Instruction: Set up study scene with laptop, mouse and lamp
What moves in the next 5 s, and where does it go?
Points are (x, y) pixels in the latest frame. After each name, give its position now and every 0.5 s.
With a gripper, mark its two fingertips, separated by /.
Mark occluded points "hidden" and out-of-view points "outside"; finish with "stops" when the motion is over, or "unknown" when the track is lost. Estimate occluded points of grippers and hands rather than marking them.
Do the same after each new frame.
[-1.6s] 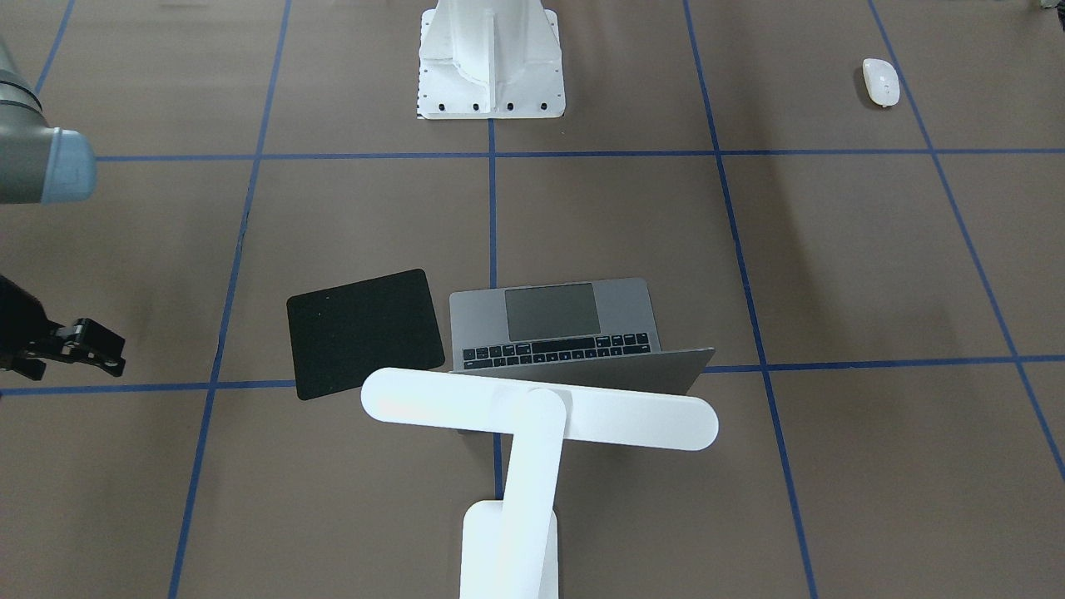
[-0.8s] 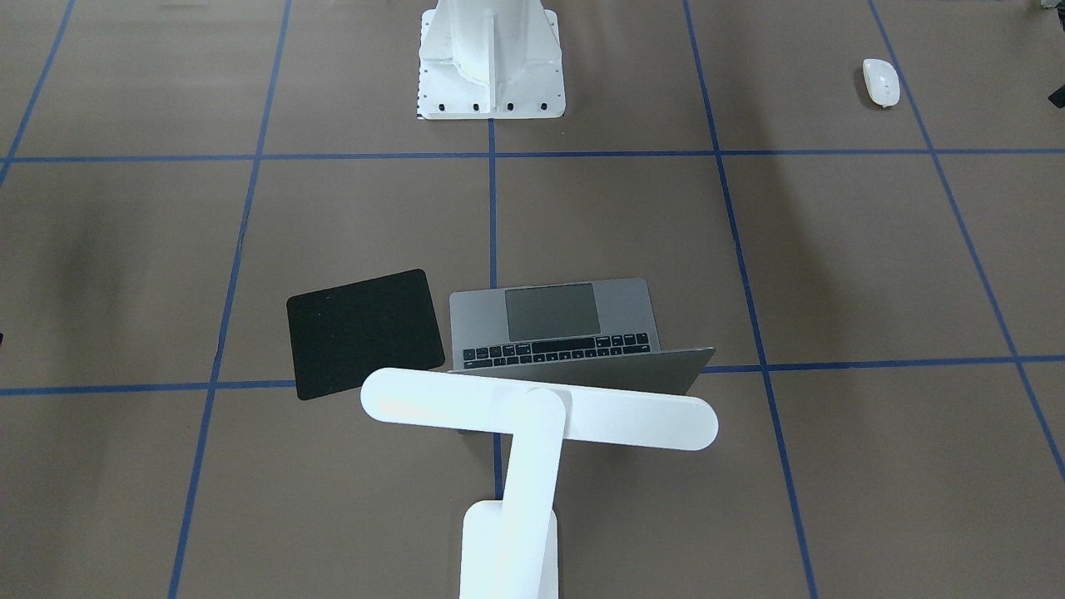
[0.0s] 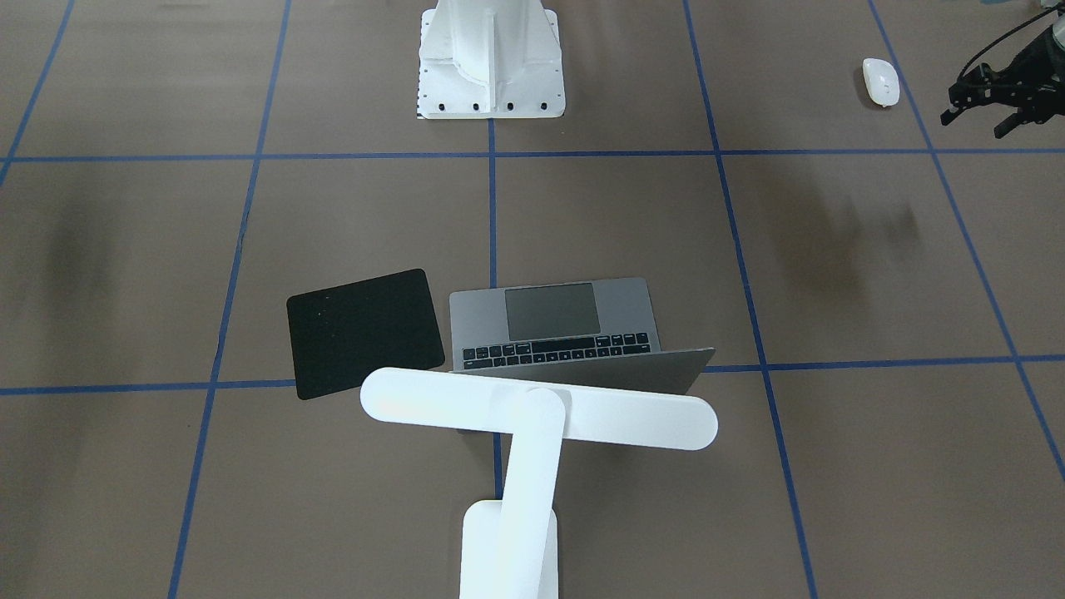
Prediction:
robot's left gripper: (997, 133)/(947, 121) (991, 94)/(943, 81) (980, 84)/(933, 72) (937, 82)/(890, 73) (922, 76)/(875, 68) (912, 75)/(866, 68) (897, 72)/(852, 67) (908, 67)/(862, 63) (909, 71)/(863, 66) (903, 74)/(864, 70) (897, 74)/(867, 71)

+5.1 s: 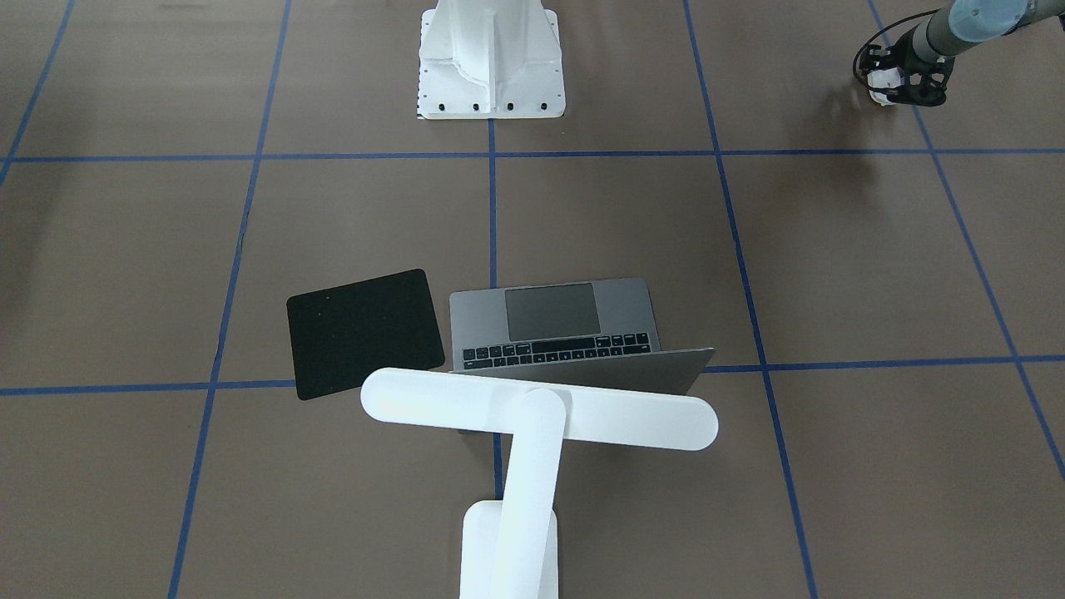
white computer mouse: (880, 82) (856, 85) (831, 88) (805, 93) (735, 135) (657, 166) (574, 191) (500, 224) (434, 262) (374, 297) (372, 306)
robot's left gripper: (896, 73)/(867, 70) (885, 62)/(856, 57) (867, 58)/(839, 52) (814, 85)/(784, 80) (742, 129)/(710, 127) (680, 150)/(644, 149) (597, 171)/(556, 171) (496, 210)/(453, 215) (426, 262)/(383, 269) (394, 284)/(355, 291) (390, 290)/(352, 297)

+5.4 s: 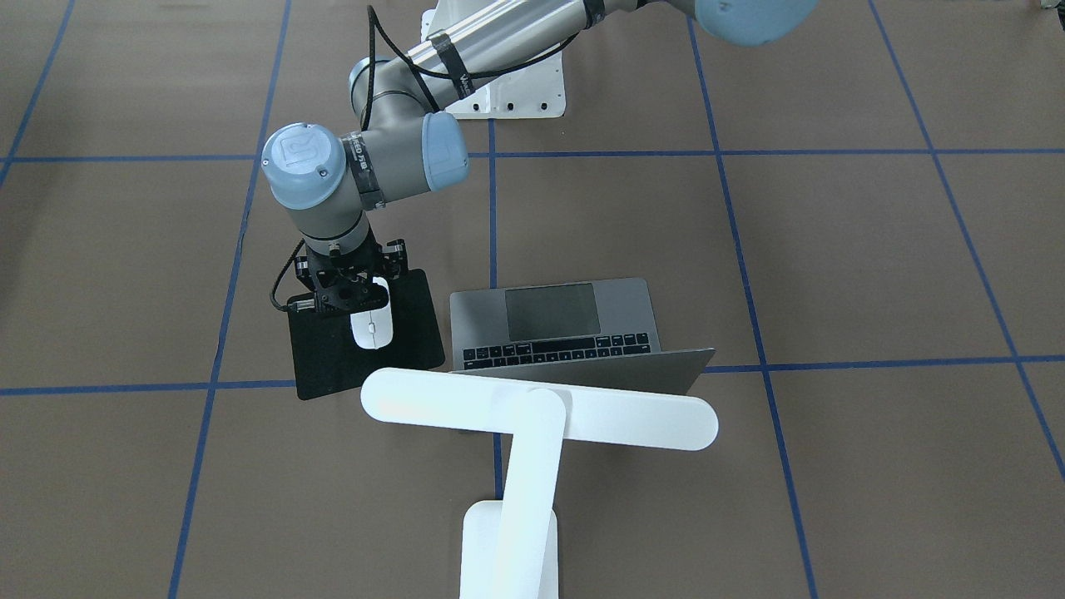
robot's left gripper: (388, 284)/(345, 291) (389, 284)/(338, 293) (382, 277)/(321, 282) (426, 253)/(363, 253) (616, 277)/(554, 265) (874, 296)/(808, 272) outside/(1047, 237) outside outside outside outside

